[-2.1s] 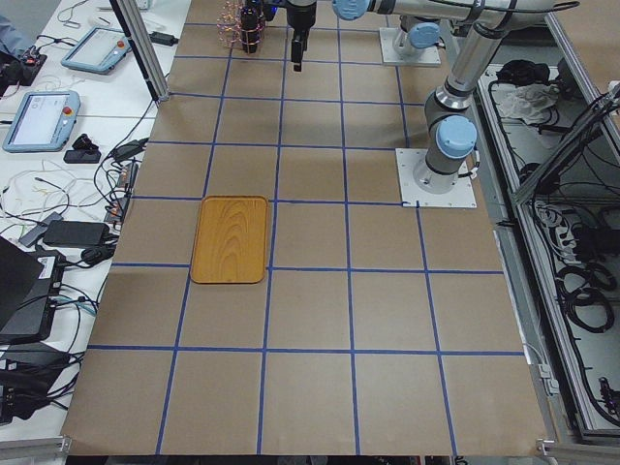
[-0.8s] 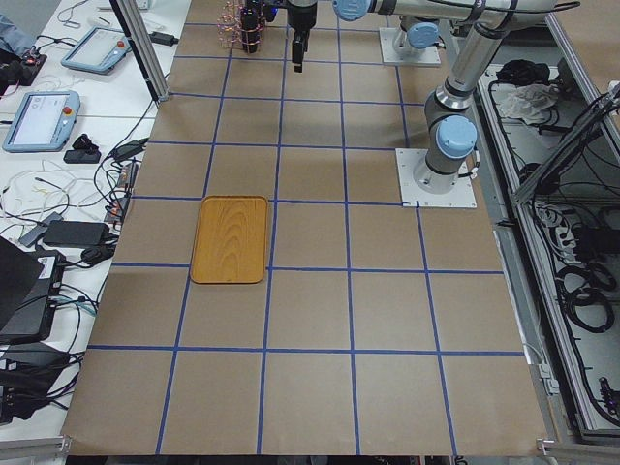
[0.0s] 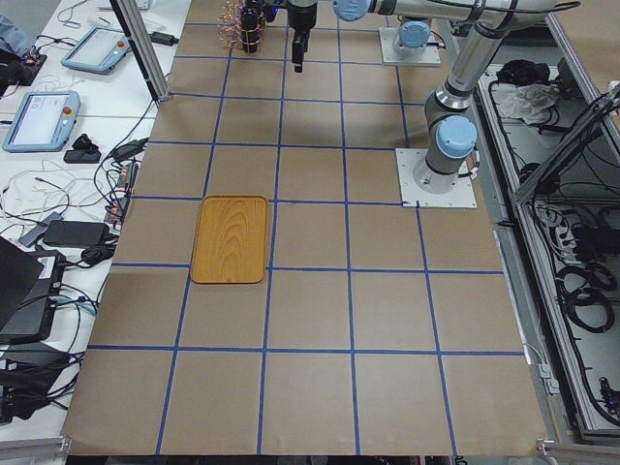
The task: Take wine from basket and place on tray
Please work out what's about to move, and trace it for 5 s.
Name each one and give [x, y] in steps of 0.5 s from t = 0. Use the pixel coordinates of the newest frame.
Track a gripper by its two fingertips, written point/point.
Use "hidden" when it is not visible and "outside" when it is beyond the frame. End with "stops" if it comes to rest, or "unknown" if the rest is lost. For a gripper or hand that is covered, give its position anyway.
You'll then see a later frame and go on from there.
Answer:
dark wine bottle: [254, 19] [254, 19] [254, 19] [254, 19] [254, 16] [254, 12] hidden hidden [271, 15] [279, 45] [285, 66]
robot's right gripper: outside outside outside outside outside outside outside outside outside [284, 14]/[284, 9] [289, 44]/[289, 38]

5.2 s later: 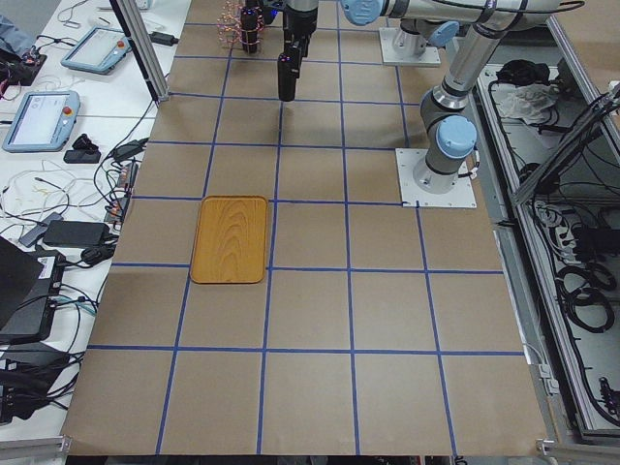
dark wine bottle: [287, 73] [292, 80] [294, 82] stops
robot's left gripper: [296, 78]/[303, 58] [296, 78]/[304, 58] [297, 78]/[304, 59] [297, 78]/[304, 59] [298, 78]/[304, 59] [299, 73]/[301, 53] [304, 57]/[305, 39] [300, 58]/[301, 40] [293, 66]/[294, 49] [292, 68]/[293, 53] [293, 68]/[293, 58]
robot's right gripper: [290, 48]/[291, 43] [295, 56]/[295, 51] [299, 60]/[299, 54] [297, 61]/[297, 51] [295, 40]/[295, 26] [281, 5]/outside outside outside stops

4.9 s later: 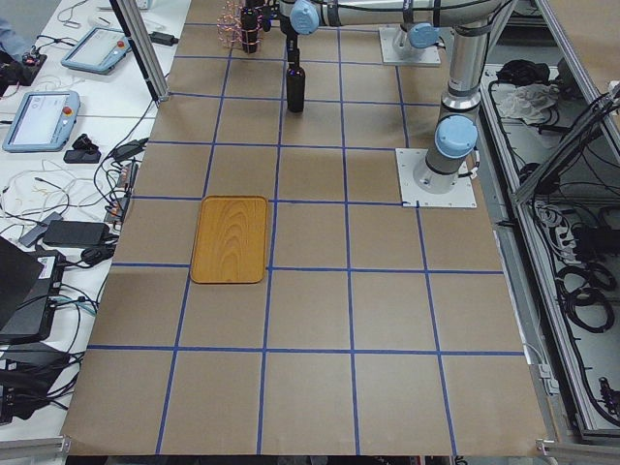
dark wine bottle: [295, 83] [295, 83] [294, 83] [292, 83] [288, 86] [266, 114] [249, 159] [235, 196] [231, 211] [227, 226] [224, 238]
robot's left gripper: [293, 68]/[293, 58] [293, 67]/[294, 58] [295, 65]/[296, 56] [296, 64]/[296, 58] [290, 62]/[291, 56] [265, 90]/[268, 83] [248, 145]/[251, 137] [229, 188]/[232, 179] [224, 215]/[228, 206] [219, 219]/[223, 209] [221, 222]/[224, 212]

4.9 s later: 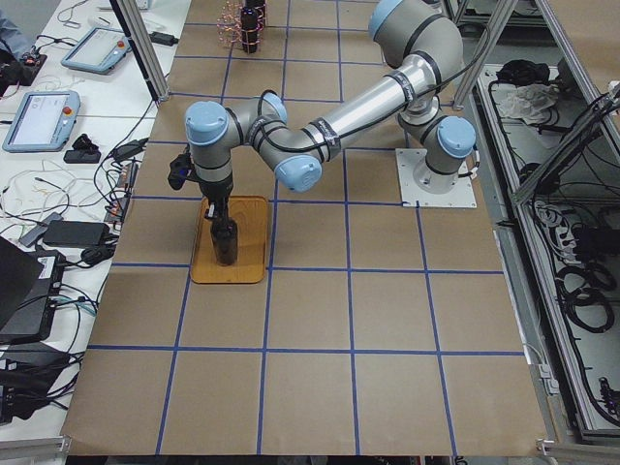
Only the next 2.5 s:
robot's left gripper: [220, 222]/[224, 212] [222, 223]/[225, 213] [222, 225]/[226, 213] [221, 230]/[228, 207] [232, 196]/[238, 172] [256, 121]/[257, 98]

